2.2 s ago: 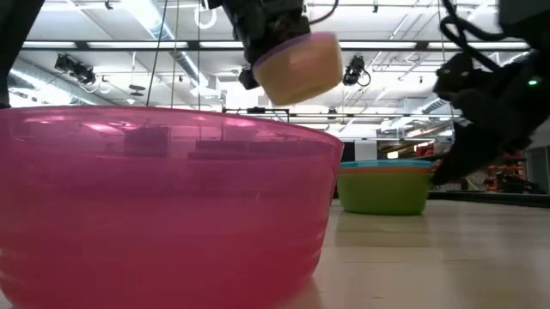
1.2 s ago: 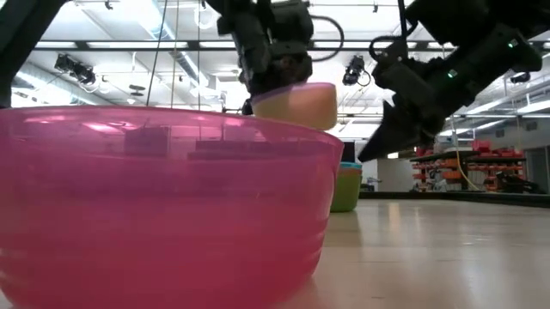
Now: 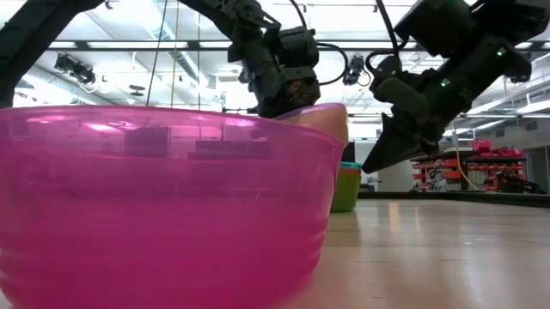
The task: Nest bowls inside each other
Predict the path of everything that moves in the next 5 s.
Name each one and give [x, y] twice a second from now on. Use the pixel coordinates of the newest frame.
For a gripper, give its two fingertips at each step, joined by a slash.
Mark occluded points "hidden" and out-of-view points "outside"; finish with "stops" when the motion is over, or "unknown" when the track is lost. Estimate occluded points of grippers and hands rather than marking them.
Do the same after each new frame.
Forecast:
light orange bowl: [307, 130] [304, 133] [301, 148] [304, 158] [309, 169] [311, 175] stops
purple bowl: [305, 124] [303, 127] [300, 142] [303, 152] [309, 163] [311, 168] stops
green bowl: [317, 192] [310, 192] [305, 188] [304, 190] [309, 192] stops
red-orange bowl: [317, 187] [310, 187] [305, 182] [304, 184] [309, 187] stops
blue bowl: [317, 181] [310, 181] [305, 176] [304, 178] [309, 181] stops
robot's left gripper: [300, 153]/[300, 153] [298, 155]/[298, 155] [293, 177]/[293, 177] [291, 176]/[295, 172] [303, 148]/[310, 139] [285, 144]/[293, 134] [238, 116]/[242, 108] [183, 69]/[177, 66] [104, 11]/[88, 0] [86, 69]/[77, 71] [104, 146]/[102, 148]
robot's right gripper: [366, 172]/[366, 172] [356, 166]/[356, 166] [365, 162]/[365, 162] [368, 160]/[369, 160] [370, 161]/[371, 161] [374, 164]/[374, 164] [376, 133]/[376, 133] [400, 46]/[400, 47] [411, 31]/[410, 34] [414, 30]/[413, 34] [391, 21]/[390, 25]

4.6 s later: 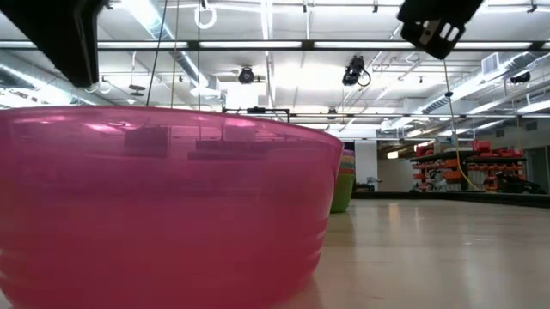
pink bowl: [155, 213] [155, 213] [155, 213] [155, 213] [152, 212] [136, 209] [120, 207] [117, 205] [191, 165] [288, 82] [313, 93]
robot's left gripper: [90, 86]/[83, 90] [106, 157]/[106, 158] [144, 103]/[139, 100] [176, 77]/[167, 62] [160, 145]/[145, 131] [143, 195]/[122, 185] [152, 200]/[138, 194] [183, 195]/[182, 195] [211, 180]/[211, 180] [291, 91]/[291, 91] [297, 102]/[297, 102]
robot's right gripper: [409, 23]/[407, 27] [392, 22]/[390, 25] [420, 94]/[419, 96] [448, 130]/[447, 133] [449, 122]/[447, 126] [449, 122]/[446, 125] [447, 121]/[445, 125] [447, 121]/[445, 125] [448, 122]/[445, 125] [473, 106]/[468, 109] [479, 99]/[474, 102]

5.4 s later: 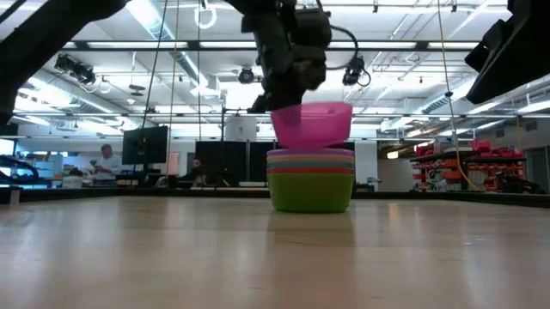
pink bowl: [312, 124] [307, 146] [309, 161] stops
robot's left gripper: [297, 131]/[297, 131] [291, 151]/[292, 151] [290, 149]/[297, 142] [289, 94]/[294, 86] [278, 19]/[280, 11] outside outside outside outside outside outside
robot's right gripper: [476, 101]/[472, 104] [476, 101]/[472, 104] [476, 101]/[472, 104] [476, 97]/[471, 100] outside outside outside outside outside outside outside

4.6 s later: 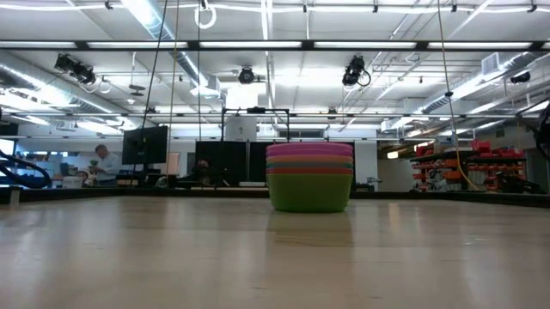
robot's left gripper: outside outside outside outside outside outside outside outside [120, 6]/outside [138, 60]/[127, 52] [138, 77]/[127, 72]
robot's right gripper: outside outside outside outside outside outside outside outside outside [465, 22]/[459, 26] [451, 46]/[446, 50]

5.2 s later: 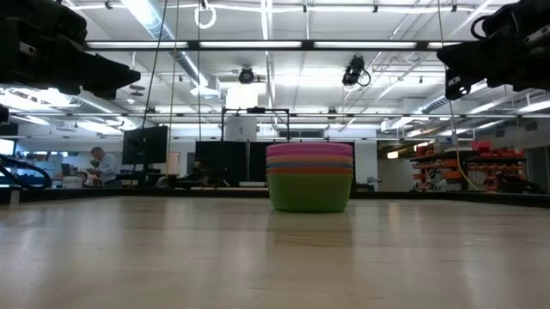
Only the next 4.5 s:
robot's right gripper: [439, 54]/[435, 57] [418, 83]/[417, 85] [416, 93]/[416, 95] stops

